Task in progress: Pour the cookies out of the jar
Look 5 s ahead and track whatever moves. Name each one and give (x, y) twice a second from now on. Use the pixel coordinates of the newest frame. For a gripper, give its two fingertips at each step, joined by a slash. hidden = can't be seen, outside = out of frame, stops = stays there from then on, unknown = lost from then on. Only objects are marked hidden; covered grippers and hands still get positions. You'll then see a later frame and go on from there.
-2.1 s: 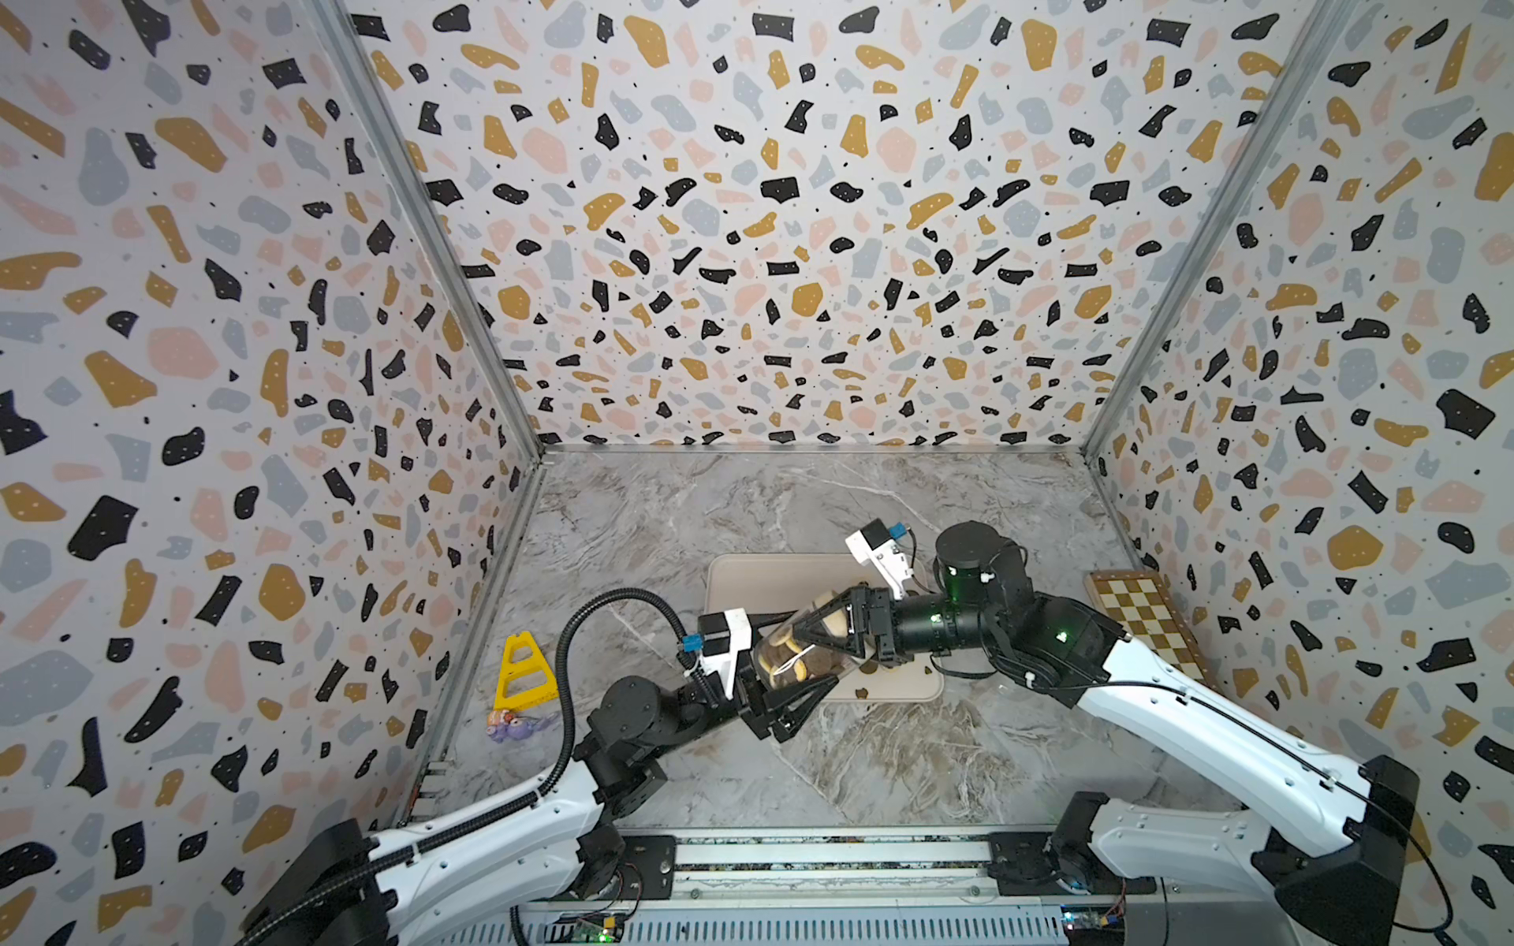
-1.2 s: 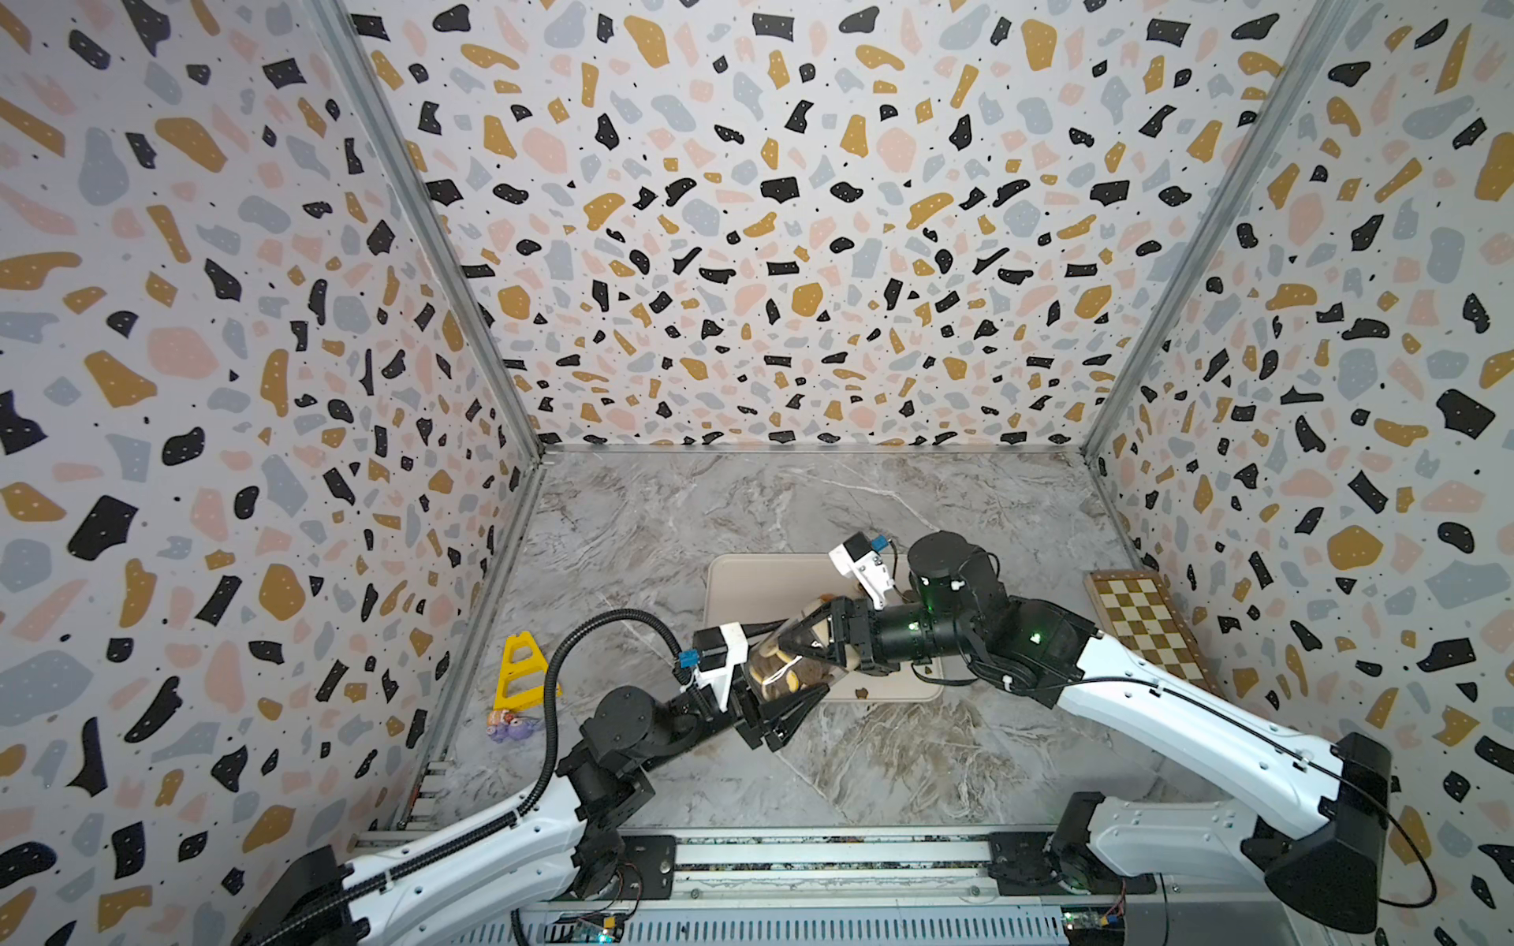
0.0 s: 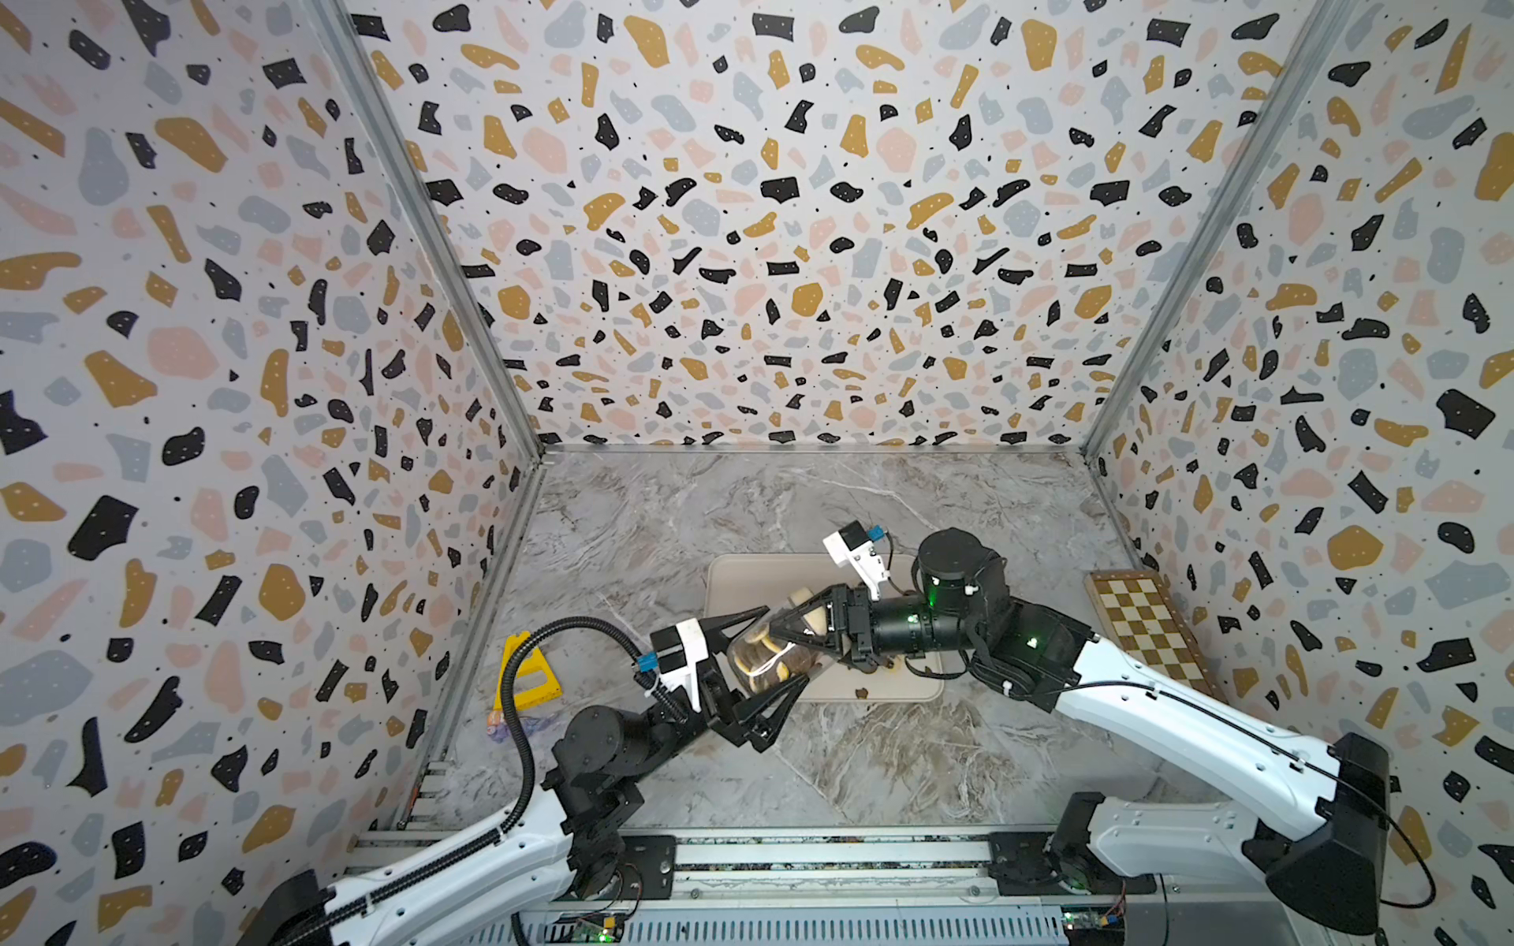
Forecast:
robot's right gripper: (771, 631)/(792, 645) (768, 626)/(787, 640) (772, 634)/(792, 648) (770, 631)/(790, 645) (771, 632)/(791, 646) (793, 619)/(823, 637) (817, 603)/(844, 632) (795, 611)/(822, 642) (785, 597)/(806, 613) (789, 579)/(811, 599) (782, 592)/(805, 612)

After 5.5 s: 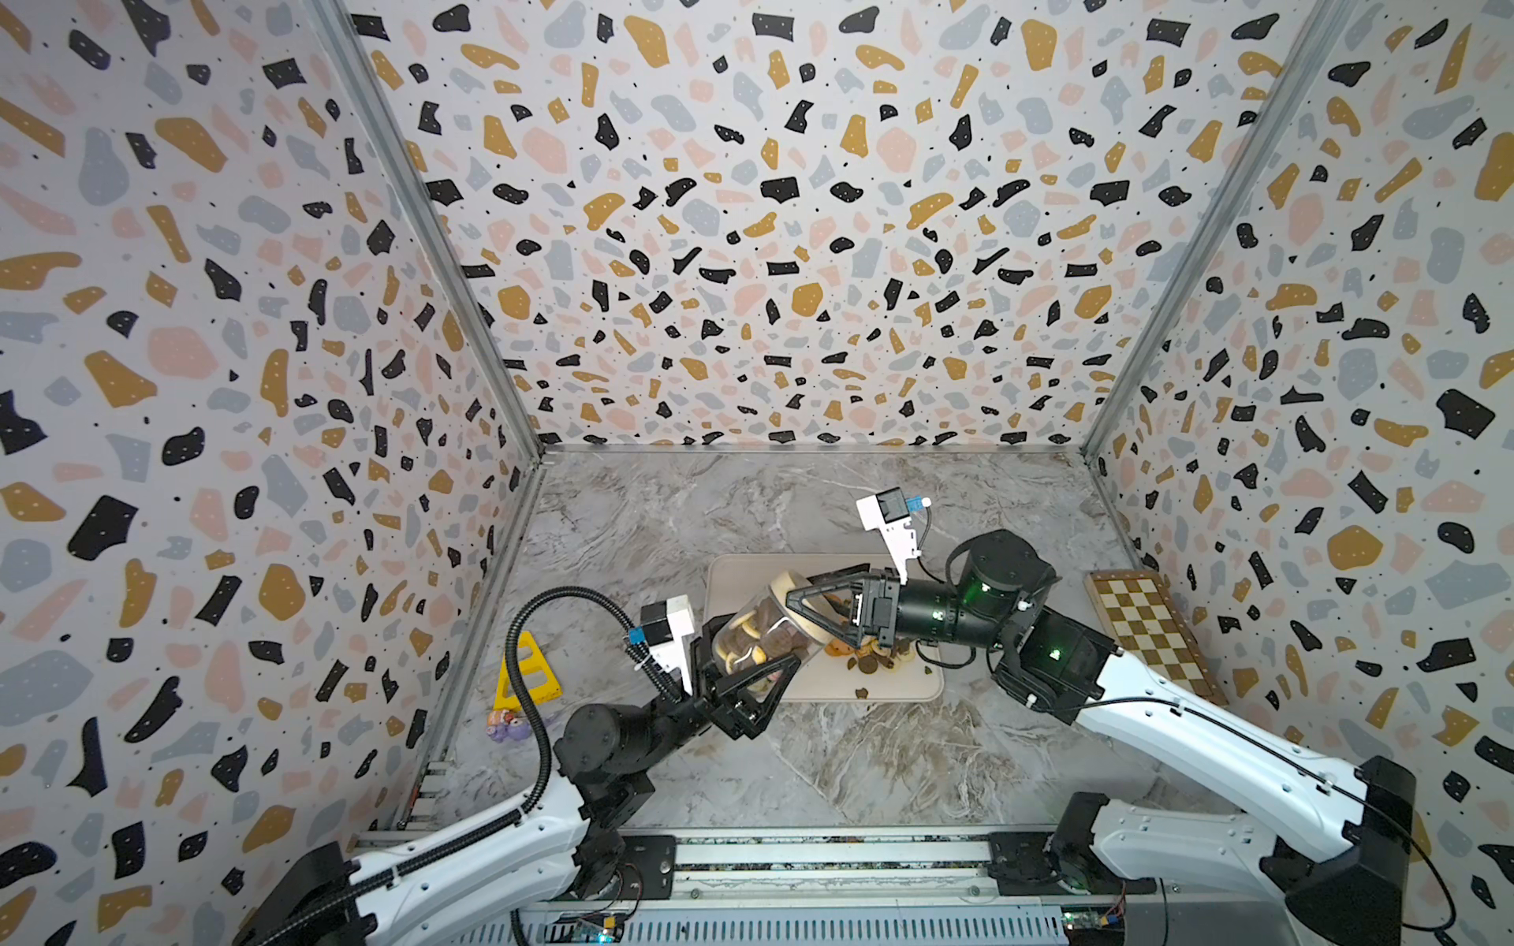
beige round lid: (800, 608) (780, 607) (816, 624) (813, 622) (806, 616) (794, 602) (801, 605) (810, 612) (822, 626) (825, 618) (856, 587)
robot's right gripper: (788, 598)/(800, 586) (827, 542)/(856, 562) (806, 601)/(846, 635) (797, 598)/(834, 635) (788, 596)/(819, 627) (771, 590)/(797, 595) (785, 596)/(810, 581) (815, 565)/(851, 589) (793, 596)/(828, 634) (790, 600)/(819, 632) (789, 593)/(808, 588)

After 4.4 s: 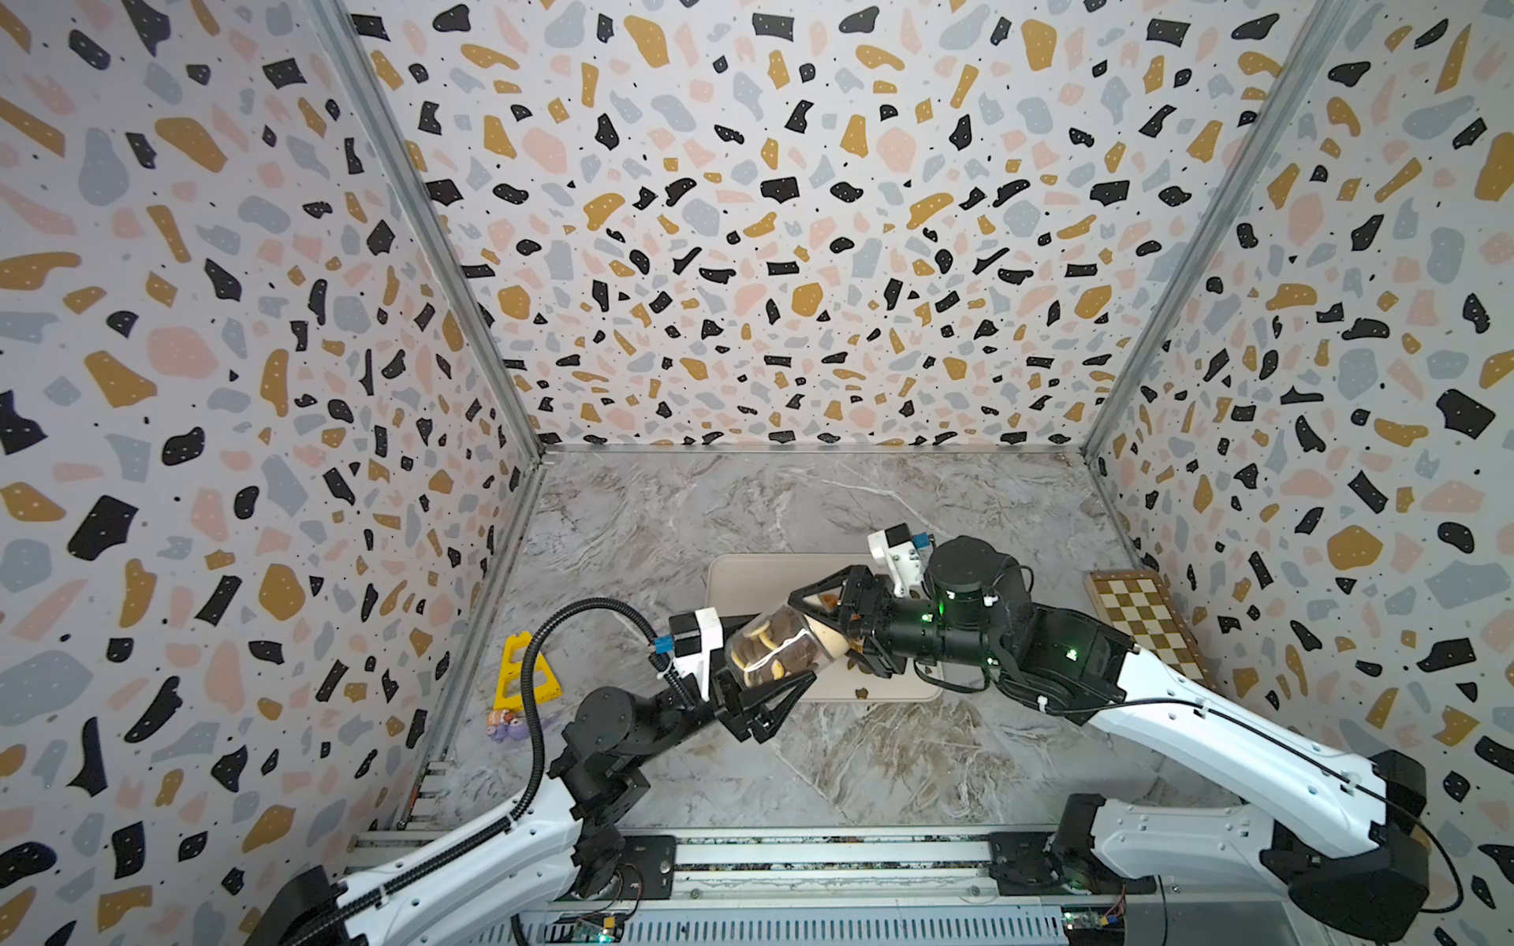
clear plastic jar: (778, 643) (774, 636) (770, 629) (765, 627) (759, 627) (758, 627) (756, 628) (757, 627) (755, 623) (741, 622) (740, 624)
beige round lid: (818, 624) (850, 593) (882, 561) hidden hidden hidden hidden hidden (906, 762) stops
small brown and golden cookies: (764, 653) (758, 647) (752, 641) (748, 639) (745, 638) (744, 636) (742, 637) (746, 635) (748, 630) (734, 631) (736, 633)
robot's left gripper: (786, 618)/(811, 670) (783, 605)/(800, 653) (783, 605)/(796, 653) (769, 605)/(784, 656) (765, 607)/(788, 653) (765, 606)/(790, 650) (762, 610)/(788, 651) (761, 612)/(790, 648) (760, 609)/(794, 635) (736, 619)/(775, 636) (729, 625)/(770, 637)
robot's right gripper: (790, 602)/(820, 635) (785, 594)/(808, 596) (831, 565)/(842, 550) (898, 597)/(923, 589) (885, 741)/(932, 736) (876, 769)/(931, 762) (877, 757)/(933, 752) (879, 752)/(942, 746) (908, 701)/(972, 702) stops

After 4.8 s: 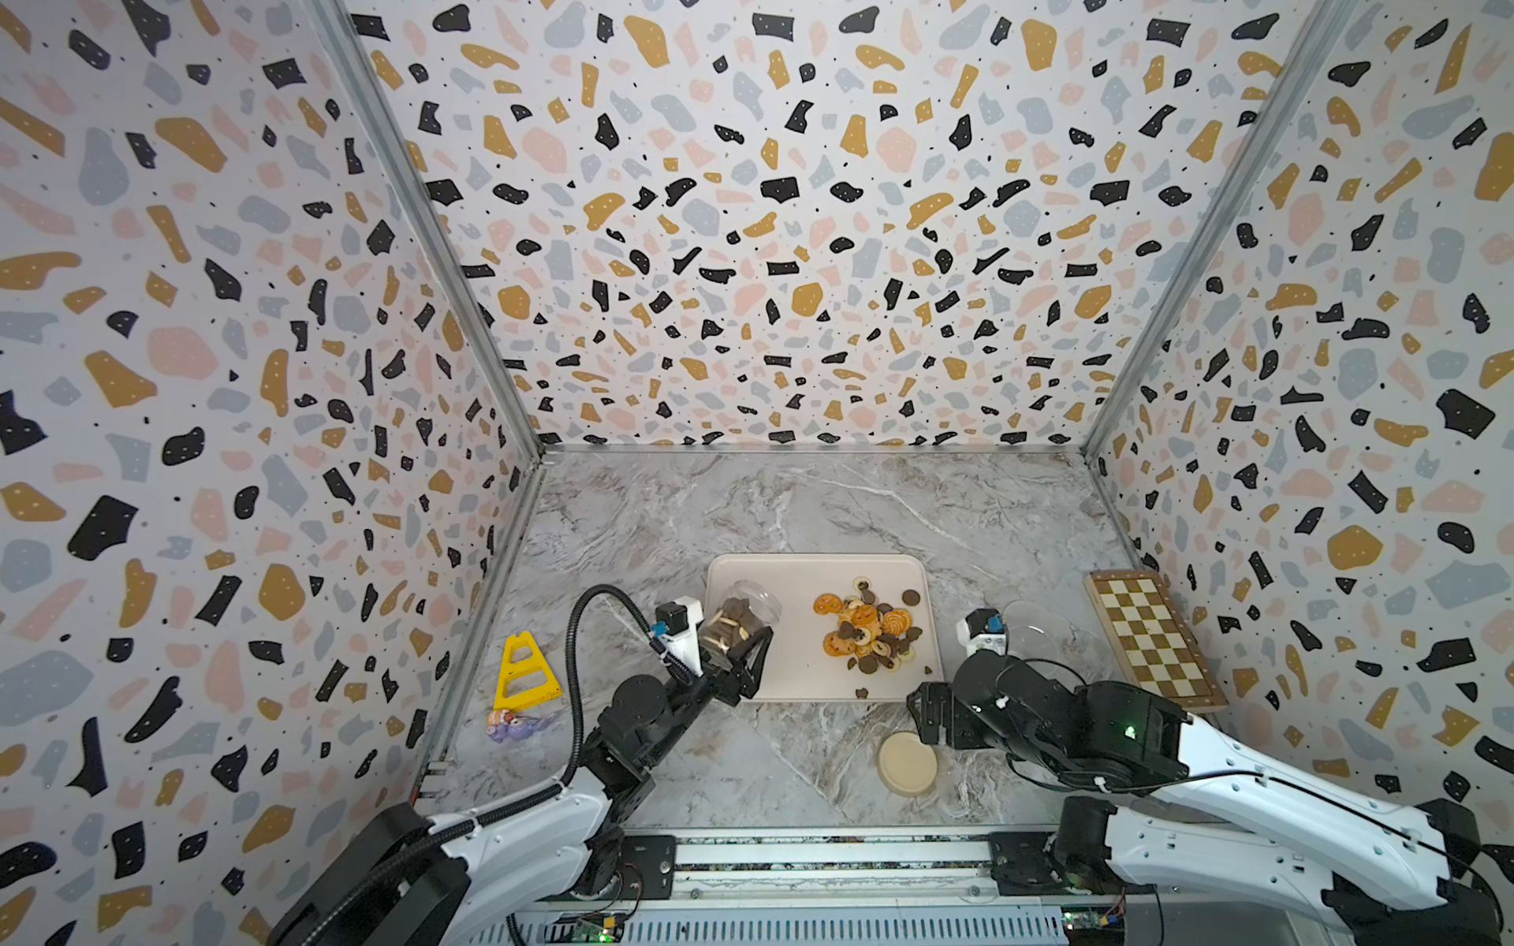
small brown and golden cookies: (729, 631) (746, 634) (757, 636) stops

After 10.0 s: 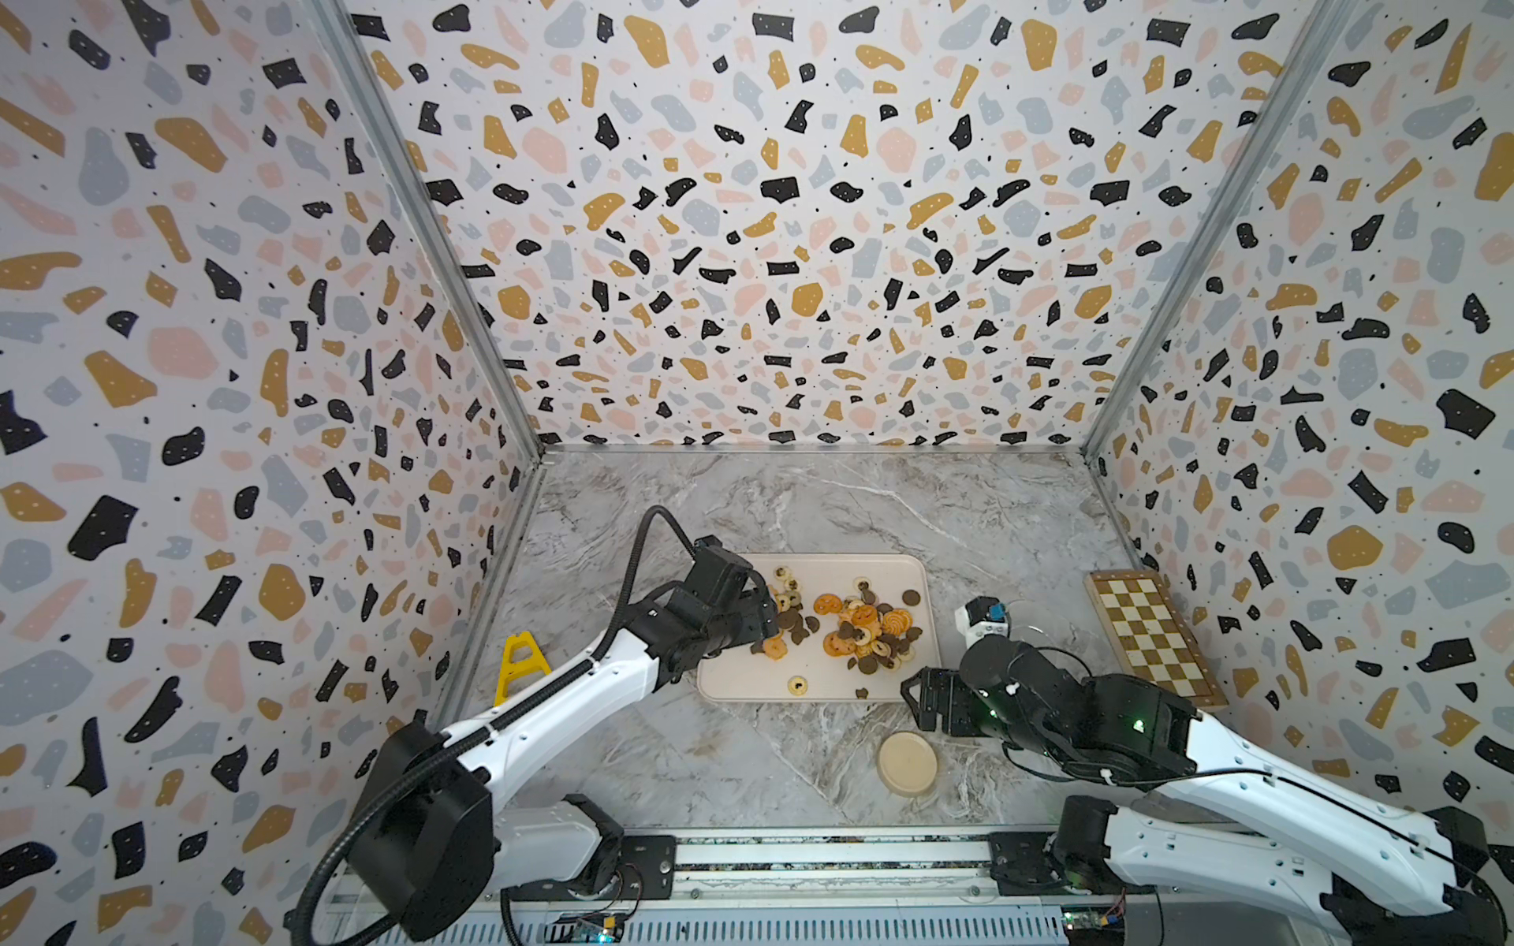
robot's left gripper: (723, 623)/(771, 610) (724, 620)/(776, 612) (722, 658)/(774, 661) (729, 639)/(781, 637) (728, 639)/(779, 636) (733, 620)/(785, 618) (744, 609)/(788, 600) (767, 591)/(782, 605) (769, 584)/(777, 612) (772, 590)/(778, 621) (770, 595)/(777, 626)
robot's right gripper: (903, 687)/(961, 690) (904, 686)/(961, 689) (905, 684)/(962, 687) (905, 684)/(961, 688) (904, 684)/(961, 687) (904, 684)/(961, 687) (900, 661)/(959, 667) (829, 570)/(860, 587) (776, 595)/(809, 612) (740, 599)/(775, 616) (734, 596)/(765, 613)

